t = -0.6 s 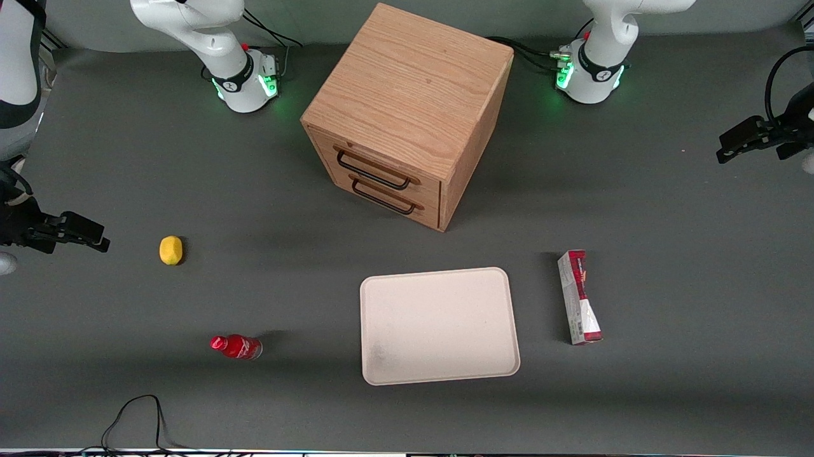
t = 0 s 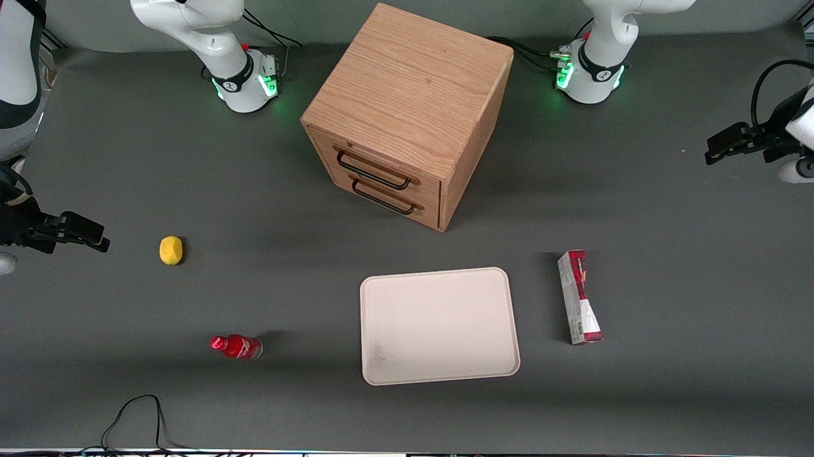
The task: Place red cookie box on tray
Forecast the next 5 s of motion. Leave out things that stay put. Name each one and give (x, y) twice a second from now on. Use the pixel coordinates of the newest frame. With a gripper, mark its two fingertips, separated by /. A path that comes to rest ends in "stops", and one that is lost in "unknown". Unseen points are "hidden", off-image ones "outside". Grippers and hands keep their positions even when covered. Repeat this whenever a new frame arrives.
red cookie box: (580, 297) (580, 297) (580, 297) (580, 297) (580, 297) (583, 297) (581, 291) (545, 286) (499, 304) (490, 311) (490, 312)
gripper: (709, 160)/(764, 158) (669, 213)/(721, 213) (618, 292)/(664, 292) (576, 310)/(615, 310) (571, 302)/(597, 302) (578, 301)/(583, 301) (608, 297)/(612, 297) (538, 292)/(542, 292) (494, 307)/(498, 307) (488, 314)/(491, 314) (484, 321)/(505, 320)

